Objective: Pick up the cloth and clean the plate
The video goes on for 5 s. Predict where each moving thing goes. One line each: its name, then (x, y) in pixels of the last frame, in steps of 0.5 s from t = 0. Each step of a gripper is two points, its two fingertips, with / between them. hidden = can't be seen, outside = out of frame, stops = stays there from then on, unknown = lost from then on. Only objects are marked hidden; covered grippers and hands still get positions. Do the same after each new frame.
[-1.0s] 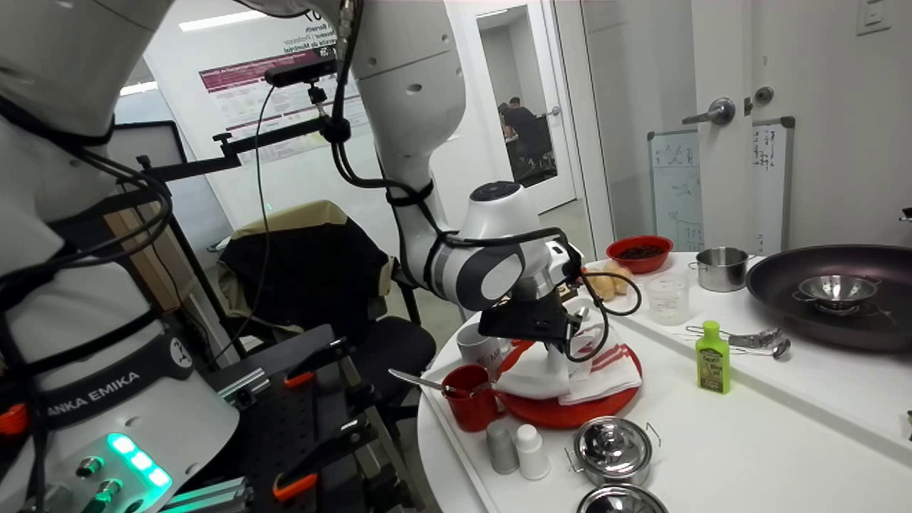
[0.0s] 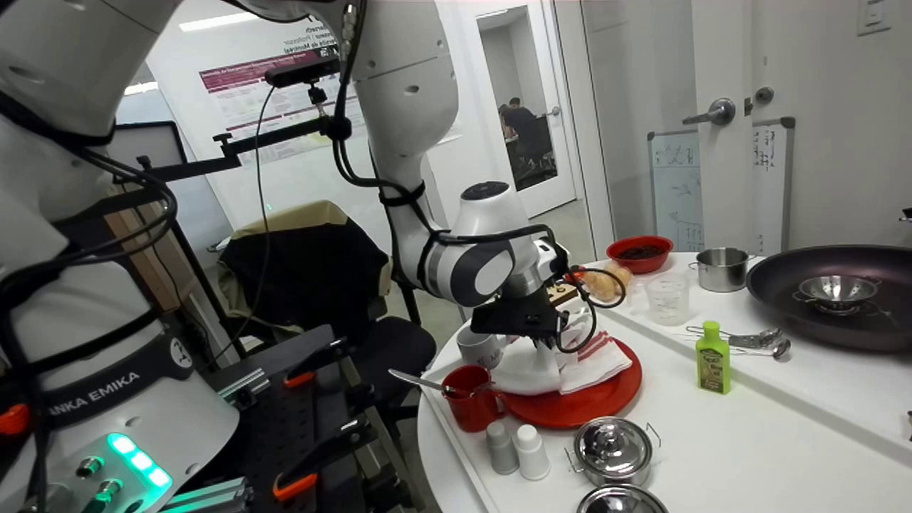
white cloth with red stripes: (561, 356) (576, 376) (593, 367) (619, 340) (653, 338) (680, 346) (710, 358) (744, 372) (756, 385) (766, 398) (768, 401)
gripper: (547, 346)/(543, 346) (571, 369)/(566, 368) (582, 350)/(578, 350) (607, 307)/(603, 307) (631, 304)/(626, 303) (658, 305)/(653, 303) (691, 308)/(686, 304) (723, 318)/(719, 313) (738, 334)/(736, 328) stops

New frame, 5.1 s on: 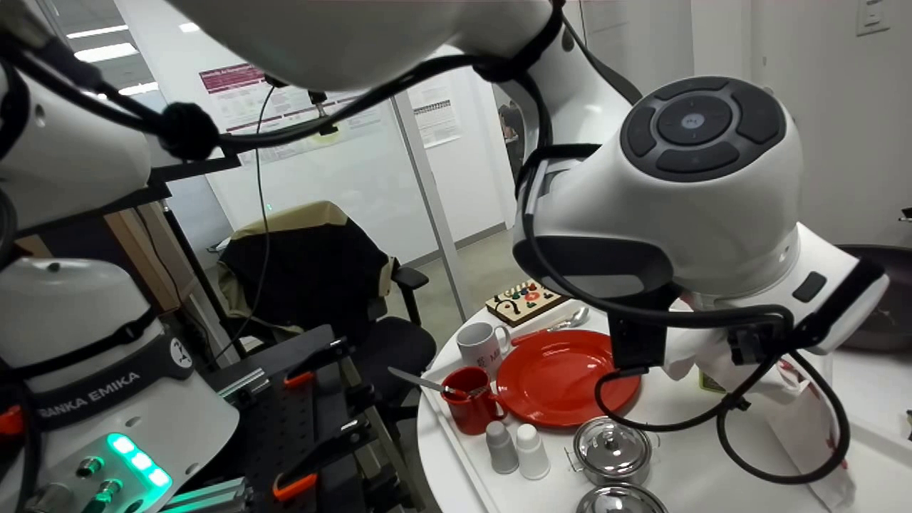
white cloth with red stripes: (768, 402) (772, 408) (789, 443) (797, 482) hidden hidden hidden hidden hidden hidden hidden
gripper: (741, 334)/(739, 328) (742, 341)/(740, 335) (781, 401)/(779, 393) (823, 467)/(821, 458) outside outside outside outside outside outside outside/(797, 483)

